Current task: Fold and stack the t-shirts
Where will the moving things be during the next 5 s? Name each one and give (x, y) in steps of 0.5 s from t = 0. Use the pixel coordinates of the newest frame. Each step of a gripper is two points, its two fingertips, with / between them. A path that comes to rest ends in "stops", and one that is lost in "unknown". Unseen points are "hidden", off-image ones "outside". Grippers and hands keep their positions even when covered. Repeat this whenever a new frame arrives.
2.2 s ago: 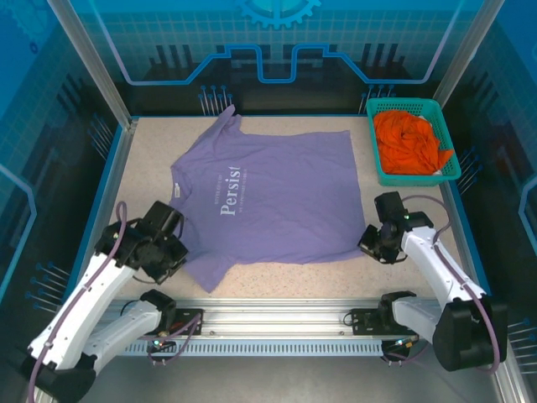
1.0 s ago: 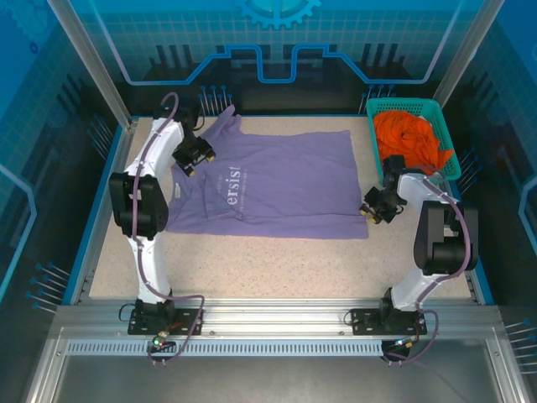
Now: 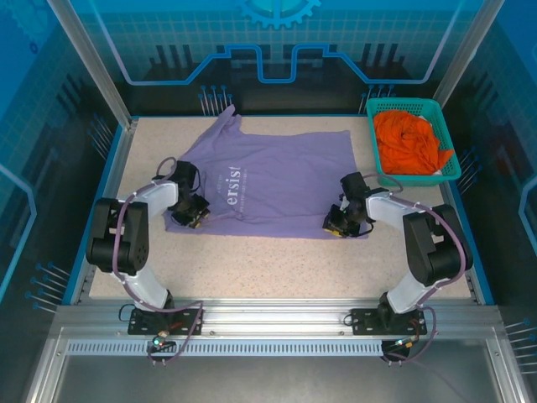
purple t-shirt: (262, 183) (265, 192) (268, 202) (271, 209) stops
robot's left gripper: (199, 223)/(204, 218) (192, 241)/(198, 235) (187, 250)/(196, 242) (190, 229)/(195, 224) (190, 237)/(192, 234) (193, 233)/(194, 230) (192, 235)/(193, 232) (187, 244)/(190, 239) (185, 245)/(188, 241) (184, 247)/(186, 243) (179, 248)/(182, 242)
robot's right gripper: (326, 229)/(331, 232) (323, 236)/(331, 240) (329, 252)/(345, 262) (261, 229)/(274, 225) (211, 251)/(222, 243) (210, 251)/(221, 242) (216, 247)/(223, 242) (217, 244)/(220, 242) (221, 233)/(222, 232) (241, 213)/(242, 213) (257, 214)/(264, 214)

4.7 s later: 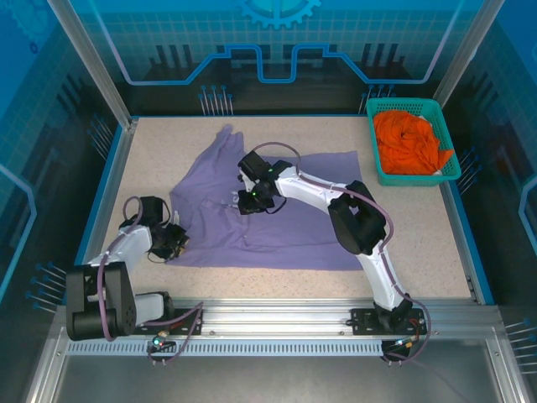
purple t-shirt: (268, 210) (268, 210) (268, 210) (271, 214) (273, 218) stops
robot's left gripper: (182, 248)/(185, 243) (179, 241)/(183, 234) (204, 236)/(211, 231) (192, 264)/(198, 260) (189, 271)/(196, 267) (208, 171)/(224, 160) (220, 117)/(235, 111) (225, 133)/(238, 130) (229, 130)/(239, 127) (230, 132)/(238, 130) (229, 135)/(239, 132)
robot's right gripper: (243, 213)/(247, 212) (260, 208)/(267, 208) (296, 238)/(306, 239) (310, 255)/(322, 258) (311, 266)/(325, 270) (312, 209)/(336, 215) (314, 163)/(335, 167) (303, 162)/(321, 164) stops

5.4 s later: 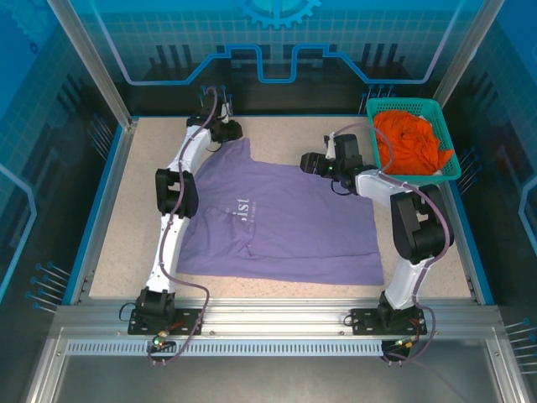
robot's left gripper: (232, 136)/(239, 135) (236, 138)/(236, 138) (232, 139)/(232, 139) (214, 133)/(214, 133) (193, 134)/(193, 134) (184, 139)/(184, 139) (182, 140)/(182, 139) (179, 139)/(179, 139) (177, 139)/(177, 139) (177, 139)/(177, 139) (180, 133)/(180, 133)
robot's right gripper: (303, 162)/(321, 165) (307, 163)/(324, 166) (344, 159)/(359, 164) (349, 156)/(361, 160) (353, 159)/(365, 163) (352, 156)/(364, 160) (351, 153)/(362, 157) (348, 152)/(360, 156) (336, 154)/(349, 156) (343, 154)/(354, 157) (345, 156)/(347, 156)

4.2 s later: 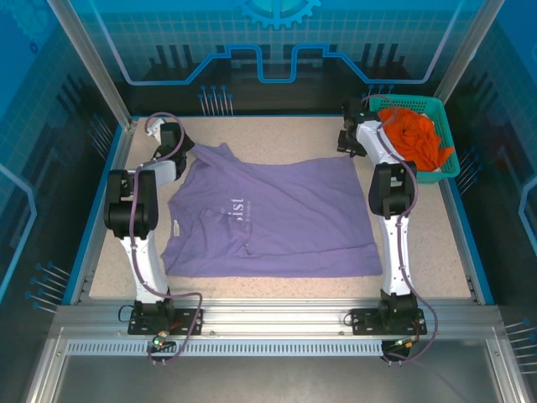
purple t-shirt: (268, 217) (268, 217) (268, 217) (271, 212) (270, 217) (270, 223) (270, 227) stops
robot's left gripper: (177, 139)/(177, 139) (178, 136)/(178, 136) (187, 129)/(187, 128) (204, 122)/(204, 121) (202, 143)/(202, 143) (193, 158)/(193, 158) (181, 173)/(182, 173) (176, 202)/(177, 201) (150, 216)/(160, 203) (181, 189)/(197, 180) (184, 186)/(196, 180)
robot's right gripper: (344, 150)/(356, 153) (343, 155)/(351, 157) (346, 155)/(346, 155) (353, 140)/(353, 140) (361, 167)/(361, 167) (362, 182)/(362, 182) (361, 187)/(362, 187) (362, 201)/(362, 201) (368, 203)/(377, 210) (337, 190)/(346, 193) (339, 194)/(348, 197)

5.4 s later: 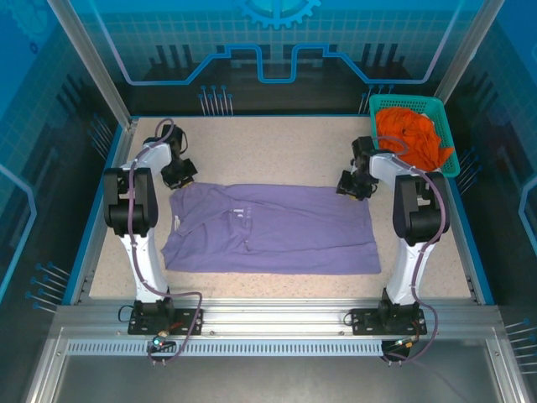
robot's left gripper: (187, 185)/(188, 184) (178, 188)/(181, 186) (170, 169)/(180, 160) (198, 196)/(203, 191) stops
robot's right gripper: (341, 194)/(350, 197) (342, 191)/(354, 196) (328, 169)/(343, 174) (223, 183)/(234, 181) (215, 190)/(225, 188) (214, 191)/(221, 189) (214, 190)/(221, 188) (214, 190)/(220, 188) (213, 193)/(221, 191) stops

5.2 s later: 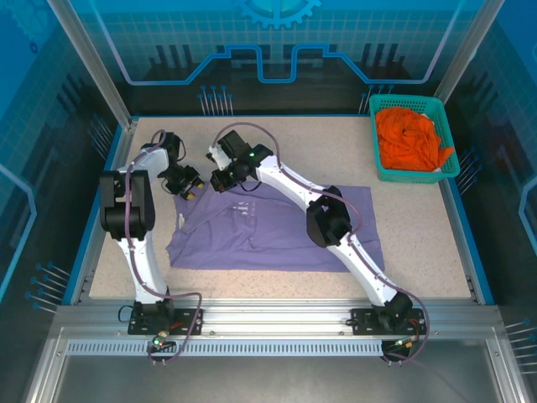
robot's left gripper: (194, 196)/(200, 190) (193, 196)/(200, 189) (193, 196)/(199, 189) (191, 194)/(199, 187) (186, 192)/(194, 185) (185, 195)/(192, 187) (184, 195)/(192, 187) (198, 198)/(206, 190) (209, 235)/(217, 231) (202, 254)/(210, 249) (193, 206)/(200, 199)
robot's right gripper: (214, 188)/(214, 188) (221, 204)/(222, 204) (240, 225)/(241, 224) (238, 220)/(244, 217) (217, 211)/(219, 210) (219, 241)/(222, 240) (226, 249)/(231, 246) (244, 211)/(252, 210) (232, 216)/(239, 215) (235, 221)/(242, 220) (275, 199)/(285, 200)

